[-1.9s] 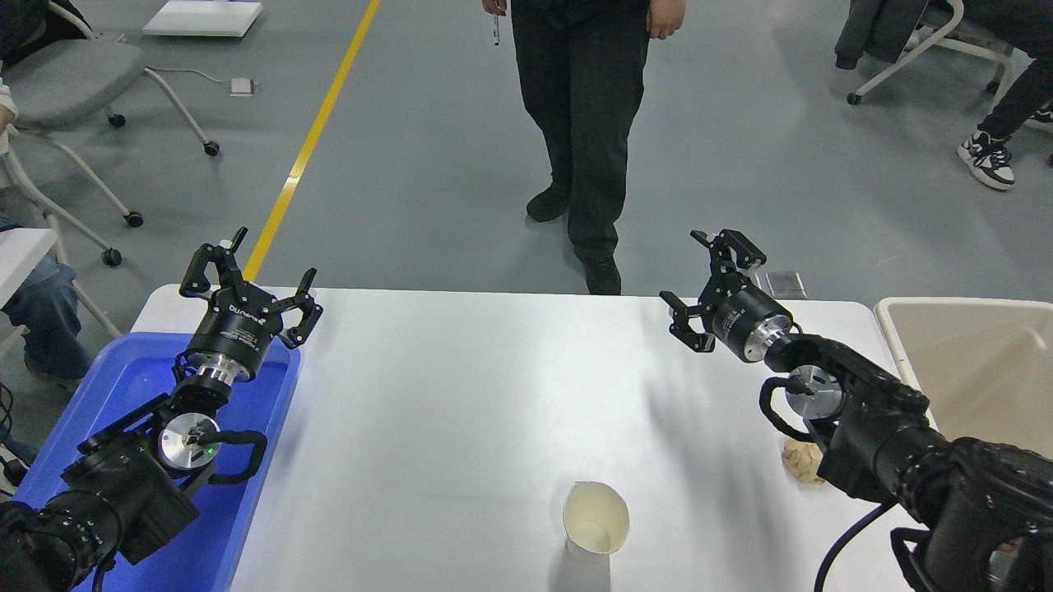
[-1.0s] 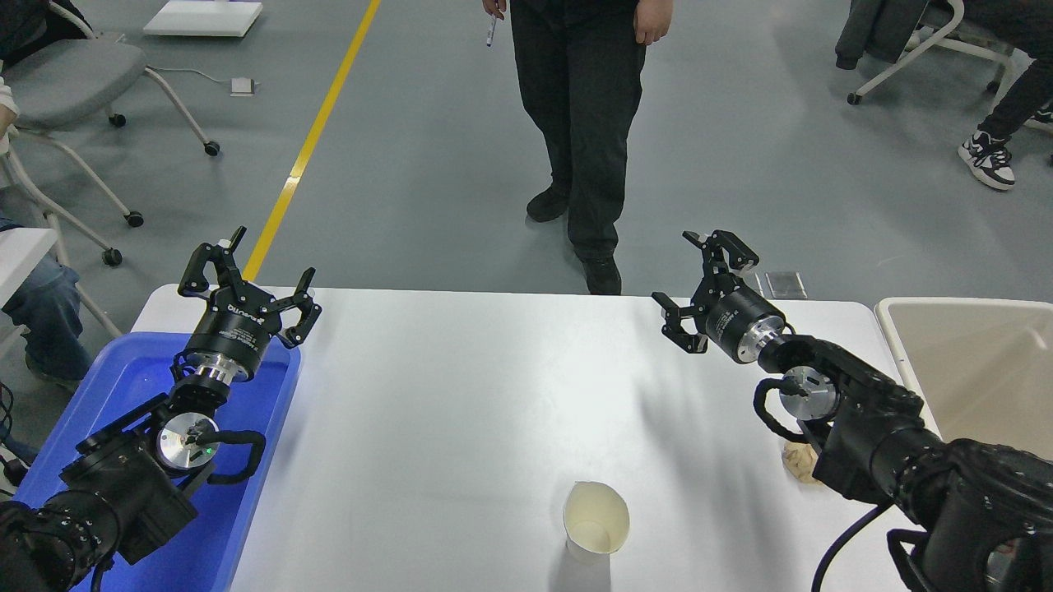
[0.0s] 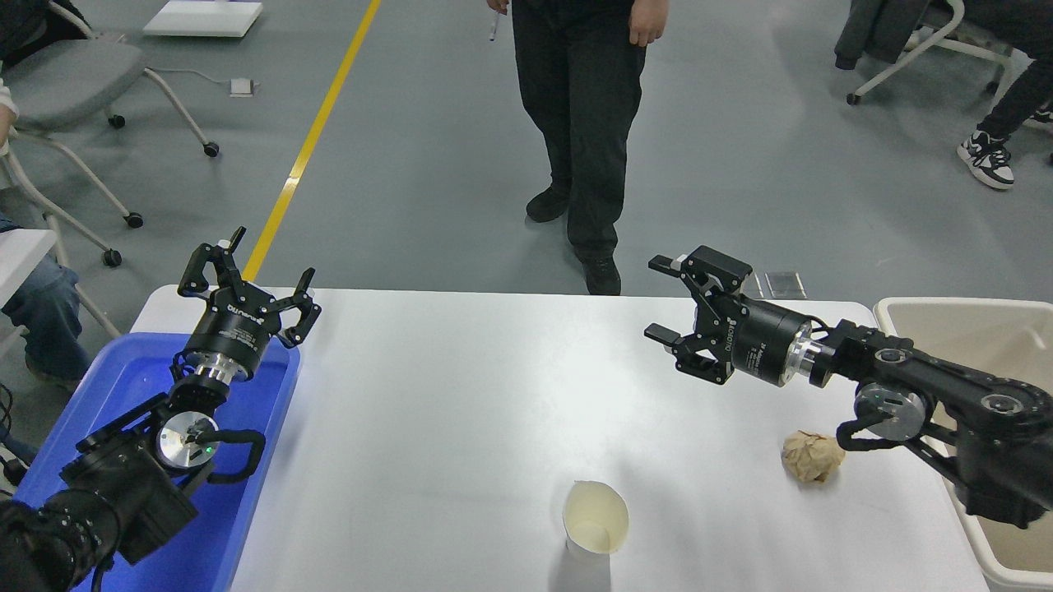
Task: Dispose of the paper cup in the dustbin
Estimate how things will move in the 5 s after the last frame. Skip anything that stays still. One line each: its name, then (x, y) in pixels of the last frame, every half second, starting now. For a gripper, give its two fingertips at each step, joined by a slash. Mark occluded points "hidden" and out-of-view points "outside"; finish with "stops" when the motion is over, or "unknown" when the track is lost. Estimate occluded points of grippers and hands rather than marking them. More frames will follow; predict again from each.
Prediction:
white paper cup: (594, 523) (594, 523) (594, 523) (594, 523) (594, 523) (594, 523) (595, 526) (596, 537) (590, 528) (603, 504) (680, 383)
robot's right gripper: (651, 256)/(645, 319) (654, 364)/(678, 394) (660, 464)/(692, 457) (622, 491)/(653, 480) (594, 492)/(626, 481) (591, 509)/(622, 495) (586, 514)/(610, 501) (595, 522)/(595, 522) (602, 517)/(602, 517) (615, 490)/(615, 490) (688, 379)/(688, 379)

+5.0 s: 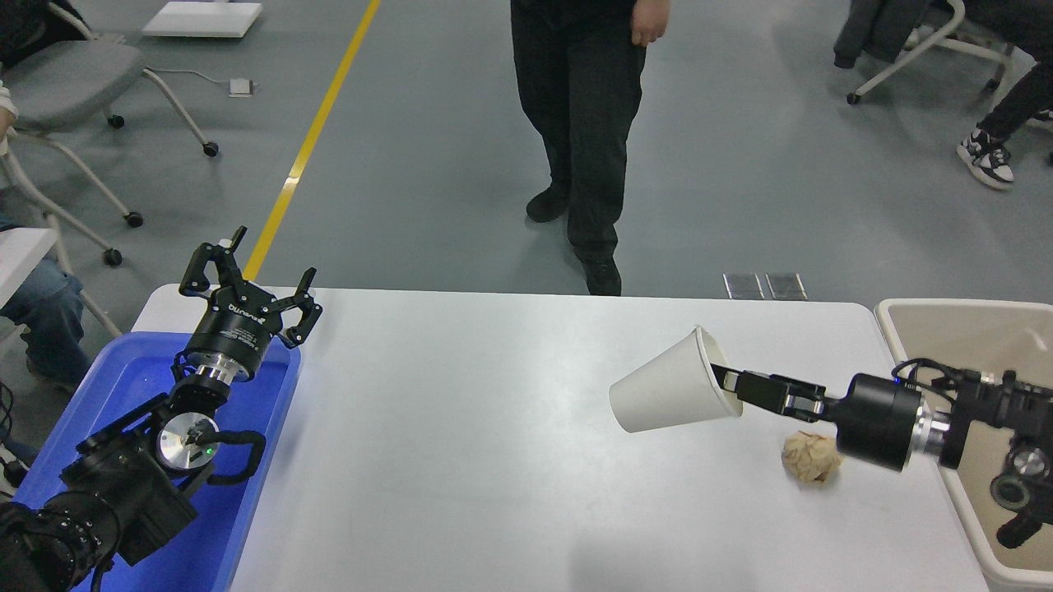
white paper cup: (678, 385) (758, 281) (906, 172) hidden hidden hidden (1048, 418) (1035, 433) (1024, 467) hidden hidden
robot's right gripper: (686, 381)/(686, 381) (770, 287)/(770, 287) (952, 156)/(952, 156) outside outside outside outside outside outside/(1044, 520) outside/(1046, 531) (1051, 396)/(1009, 451)

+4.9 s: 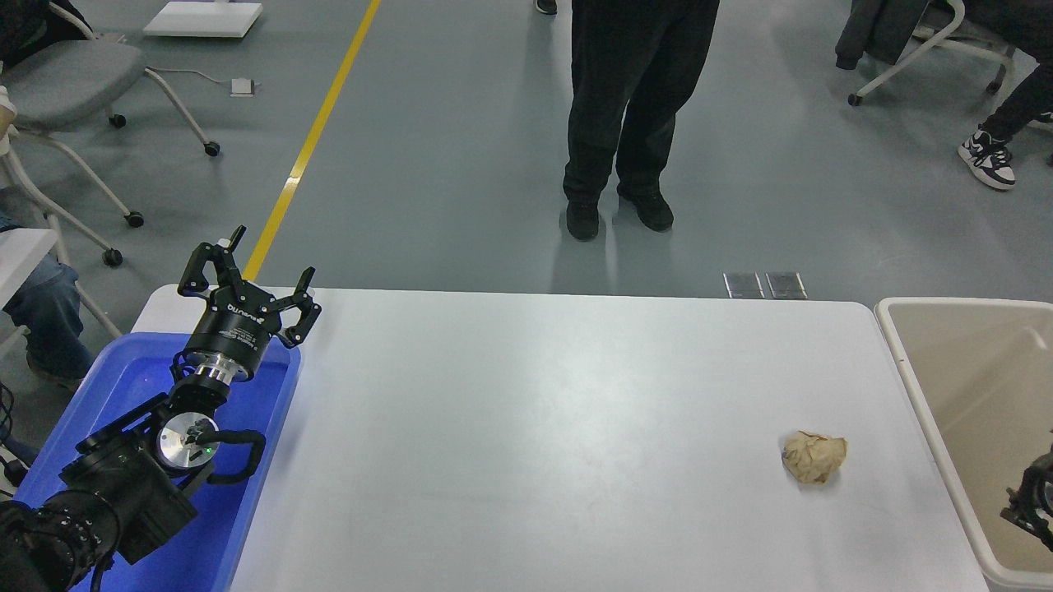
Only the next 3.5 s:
robot's right gripper: outside/(1019, 476) (996, 284)/(950, 340) (897, 202)/(857, 261) (777, 165)/(741, 226) (721, 151)/(685, 210) (728, 175)/(680, 224) (761, 194)/(704, 234) (769, 203)/(710, 241)

